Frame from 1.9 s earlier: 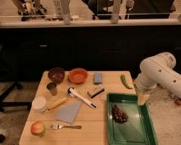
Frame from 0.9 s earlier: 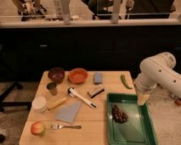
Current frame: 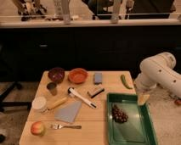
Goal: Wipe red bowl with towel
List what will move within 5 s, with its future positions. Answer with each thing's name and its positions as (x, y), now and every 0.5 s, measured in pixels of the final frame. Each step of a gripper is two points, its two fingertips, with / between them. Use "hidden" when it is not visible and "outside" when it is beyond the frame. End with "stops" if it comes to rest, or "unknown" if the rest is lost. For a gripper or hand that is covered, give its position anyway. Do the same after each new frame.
robot's right gripper: (140, 104)/(134, 84) (140, 104)/(134, 84) (140, 104)/(134, 84) (137, 106)/(131, 85) (129, 108)/(122, 88) (120, 109)/(113, 90) (112, 112)/(105, 94) (110, 113)/(103, 94) (109, 114)/(101, 95) (101, 115)/(94, 96) (90, 116)/(82, 97)

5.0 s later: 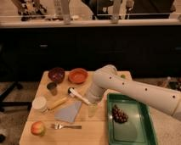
robot's right gripper: (90, 116)/(82, 97) (83, 118)/(76, 100) (78, 119)/(72, 101) (73, 118)/(67, 101) (74, 118)/(68, 100) (76, 119)/(73, 101) (72, 119)/(69, 101) (71, 119)/(69, 102) (71, 119)/(70, 103) (70, 116)/(69, 107) (70, 114)/(70, 110)

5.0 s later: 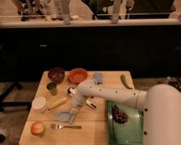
grey-blue folded towel: (67, 116) (65, 115) (63, 110) (62, 104) (61, 101) (61, 101) (60, 97) (61, 91) (63, 86) (66, 82) (68, 78)
robot's right gripper: (70, 114)/(70, 110) (68, 113)/(68, 109) (67, 109)/(66, 104) (65, 102)/(64, 98) (64, 99)/(64, 95) (64, 99)/(64, 95) (64, 95)/(63, 91) (65, 89)/(64, 86) (68, 84)/(68, 80) (70, 80)/(70, 77) (71, 76)/(71, 73)

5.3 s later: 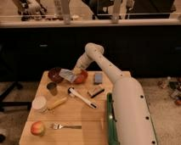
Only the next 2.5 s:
grey-blue folded towel: (69, 75) (72, 74) (74, 74) stops
robot's right gripper: (73, 74)/(73, 71) (77, 74)/(78, 71) stops

